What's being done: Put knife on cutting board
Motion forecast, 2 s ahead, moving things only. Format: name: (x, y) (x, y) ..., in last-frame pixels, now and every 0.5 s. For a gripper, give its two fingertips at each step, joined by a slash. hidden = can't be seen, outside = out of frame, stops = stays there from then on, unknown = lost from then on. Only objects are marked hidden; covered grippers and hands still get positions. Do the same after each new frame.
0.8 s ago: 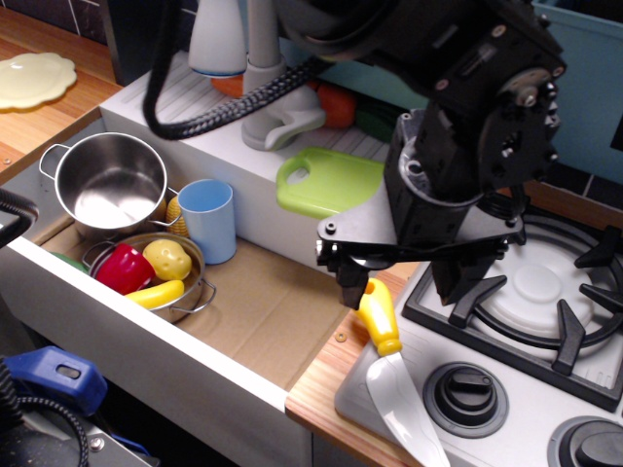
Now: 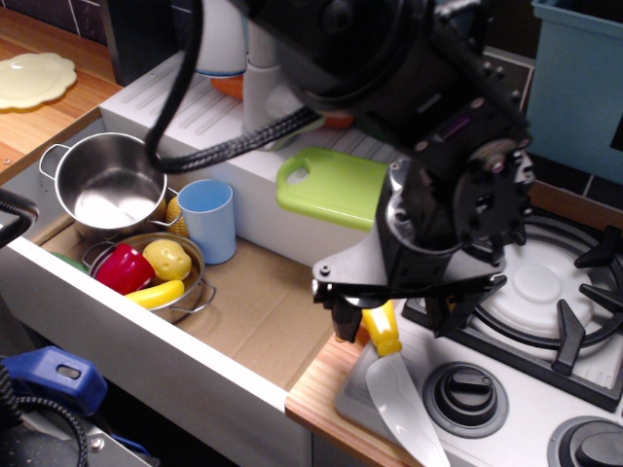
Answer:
toy knife with yellow handle: (398, 379) (398, 379) (396, 379) (393, 353) (394, 275)
black robot gripper: (346, 340)/(441, 335) (349, 354)/(427, 346) (362, 355)/(414, 347) (368, 320)/(410, 317) (377, 246)/(417, 248)

